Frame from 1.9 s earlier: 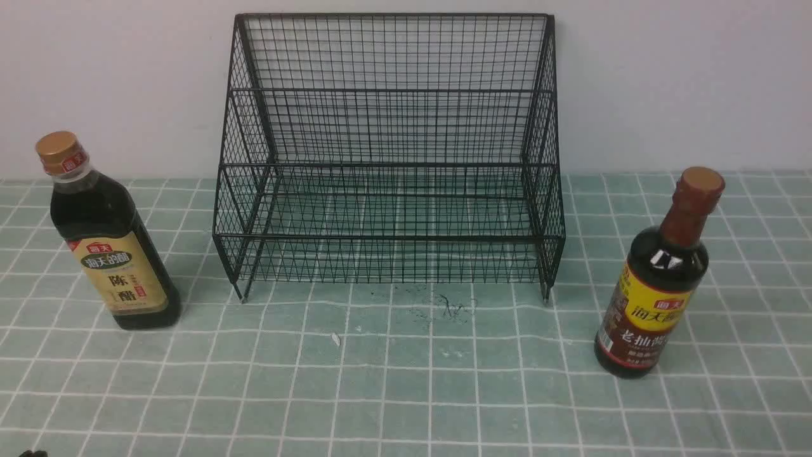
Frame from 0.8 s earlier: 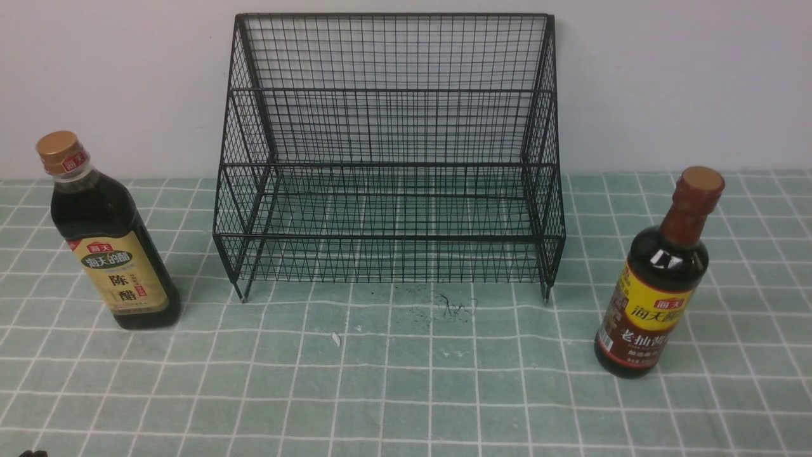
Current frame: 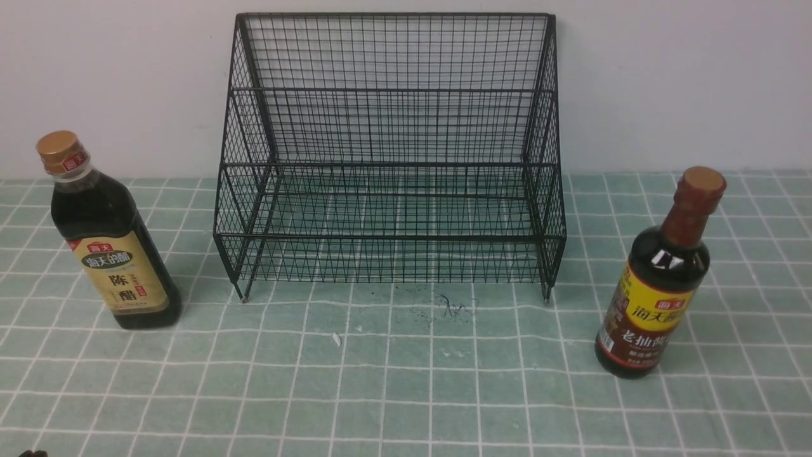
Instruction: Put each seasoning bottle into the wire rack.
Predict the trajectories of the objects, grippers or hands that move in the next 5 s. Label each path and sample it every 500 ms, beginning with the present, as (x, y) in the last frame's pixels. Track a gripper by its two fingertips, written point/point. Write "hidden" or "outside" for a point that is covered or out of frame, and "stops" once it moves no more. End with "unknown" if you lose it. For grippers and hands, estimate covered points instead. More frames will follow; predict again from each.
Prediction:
soy sauce bottle with yellow and brown label: (656, 281) (656, 281) (656, 281) (656, 281) (656, 281) (671, 297) (602, 187) (530, 131) (496, 149) (498, 174) (499, 179)
robot's right gripper: outside outside (708, 153)/(753, 145) (641, 176)/(706, 156) (649, 220)/(713, 203) (672, 238)/(704, 230) (673, 90)/(707, 76) (506, 20)/(536, 7) (473, 91)/(499, 79) (481, 128)/(509, 116) outside

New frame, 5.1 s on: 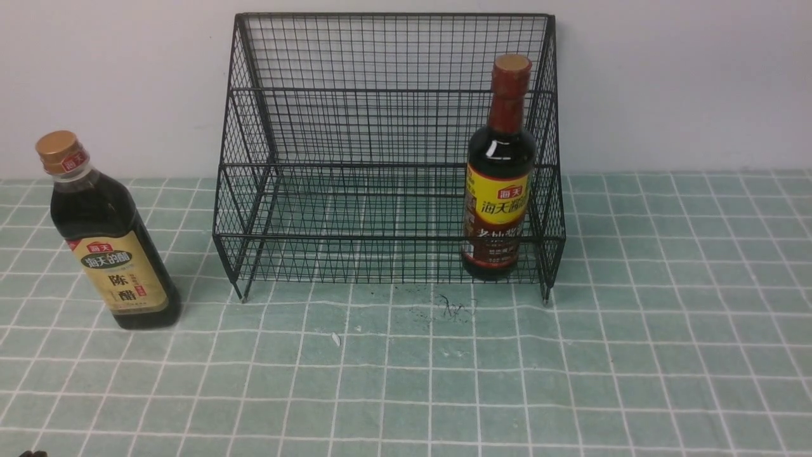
robot's left gripper: outside outside outside outside outside outside outside outside outside outside outside/(2, 94)

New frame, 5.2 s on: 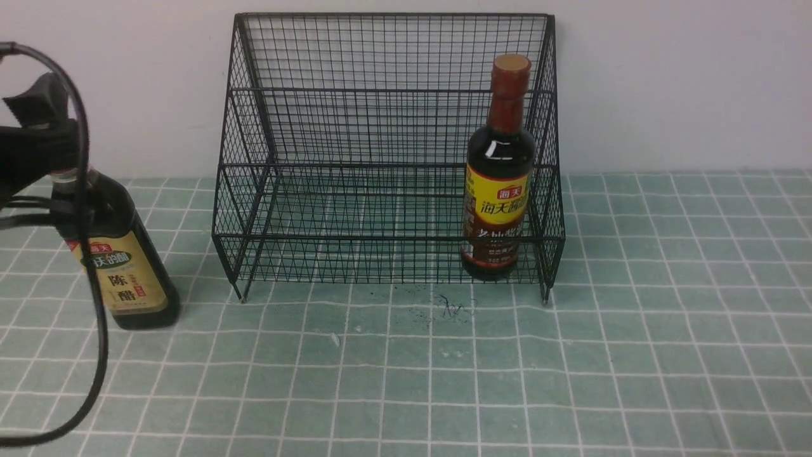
vinegar bottle with beige label: (110, 239) (110, 239) (108, 241) (87, 97) (139, 46) (245, 80) (300, 119) (311, 137) stops
robot's left gripper: outside/(54, 83) (25, 129)/(96, 114) (55, 149)/(90, 141) outside outside outside (300, 38)/(328, 38) (297, 48)/(344, 51) outside (222, 55)/(223, 56) (50, 204)/(50, 204)

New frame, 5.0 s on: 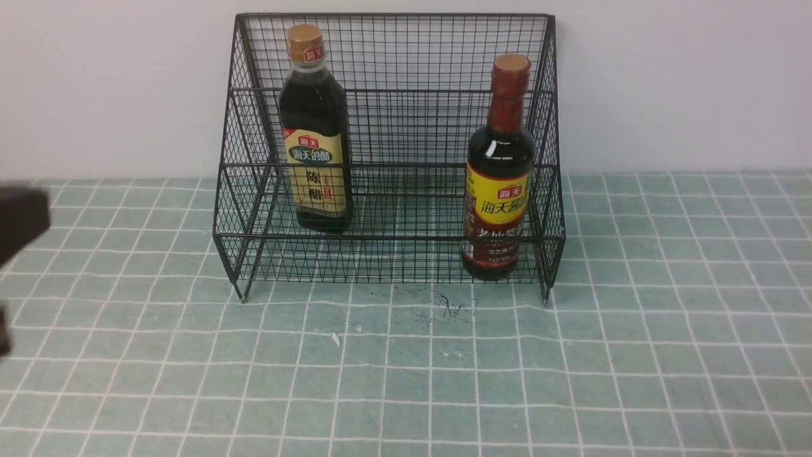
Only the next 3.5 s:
robot's left gripper: (50, 204)/(50, 204) outside outside outside stops

